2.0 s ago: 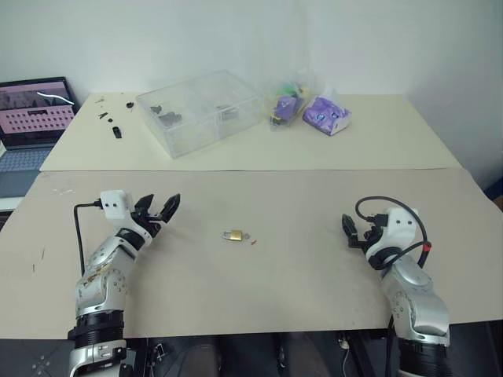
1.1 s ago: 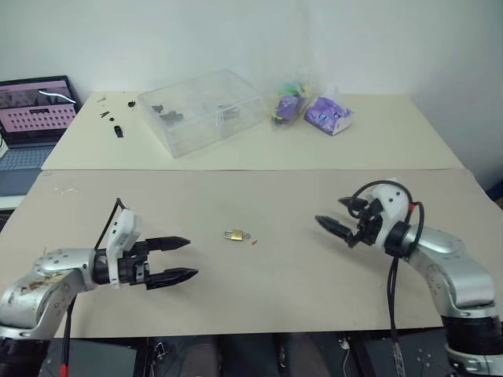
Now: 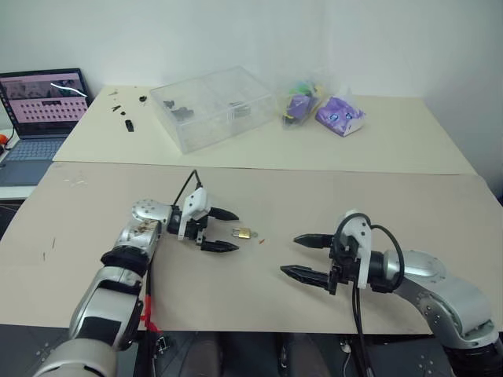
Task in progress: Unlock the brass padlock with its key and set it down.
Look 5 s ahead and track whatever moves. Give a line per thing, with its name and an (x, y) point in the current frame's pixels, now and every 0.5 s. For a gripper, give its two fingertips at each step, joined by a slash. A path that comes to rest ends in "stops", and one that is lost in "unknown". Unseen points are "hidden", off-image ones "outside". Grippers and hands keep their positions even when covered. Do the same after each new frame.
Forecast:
brass padlock: (242, 232) (245, 232) (243, 232) (231, 232) (224, 215) (227, 215) (230, 215) (231, 212) stops
small silver key: (254, 234) (258, 234) (256, 235) (243, 235) (238, 218) (241, 218) (245, 217) (245, 213) stops
left gripper: (239, 218)/(239, 247) (248, 220)/(248, 246) (249, 227)/(248, 238) (237, 228)/(238, 238) (231, 210)/(231, 222) (234, 210)/(233, 223) (237, 210)/(237, 223) (238, 206)/(237, 219) stops
right gripper: (280, 267)/(293, 240) (282, 256)/(299, 231) (283, 254)/(300, 228) (283, 237)/(302, 208) (261, 192)/(258, 223) (245, 202)/(246, 232) (242, 201)/(243, 221) (244, 209)/(246, 215) (243, 208)/(244, 214) (243, 201)/(240, 215) (239, 197)/(238, 216)

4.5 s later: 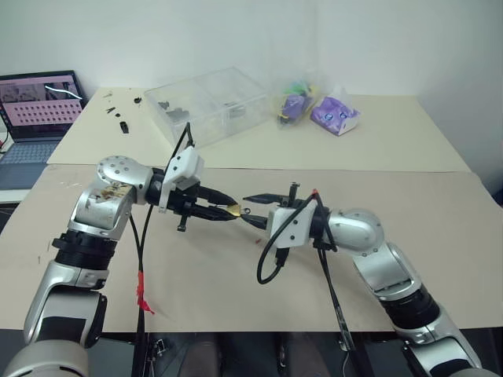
brass padlock: (230, 210) (230, 209) (230, 209) (231, 209) (230, 208) (228, 212) (232, 207) (237, 203) (240, 199) (238, 194) (241, 187)
left gripper: (238, 204)/(237, 218) (237, 204)/(237, 217) (237, 204)/(237, 217) (237, 203)/(237, 217) (237, 202)/(237, 215) (240, 191)/(239, 224) (239, 189)/(238, 211) (238, 187)/(237, 198) (237, 185)/(237, 188) stops
right gripper: (243, 199)/(240, 215) (238, 197)/(238, 216) (234, 196)/(237, 217) (233, 196)/(237, 218) (234, 203)/(238, 214) (233, 206)/(237, 216) (238, 201)/(241, 212) (243, 197)/(245, 207) (247, 192)/(248, 203) (244, 187)/(246, 199) (248, 180)/(250, 192)

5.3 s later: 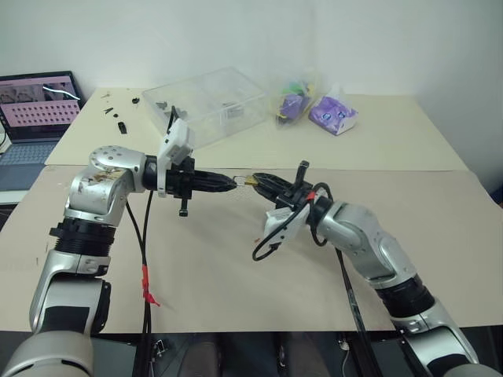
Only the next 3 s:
brass padlock: (246, 181) (236, 177) (244, 194) (255, 216) (240, 248) (239, 253) (240, 254)
left gripper: (237, 184)/(237, 186) (239, 184)/(239, 187) (224, 200)/(223, 203) (204, 220)/(204, 222) (212, 242)/(212, 245) (217, 246)/(216, 249) (222, 246)/(222, 248)
right gripper: (252, 174)/(254, 185) (243, 171)/(244, 183) (250, 190)/(251, 200) (260, 214)/(262, 223) (244, 243)/(246, 252) (253, 255)/(258, 251) (268, 265)/(276, 245)

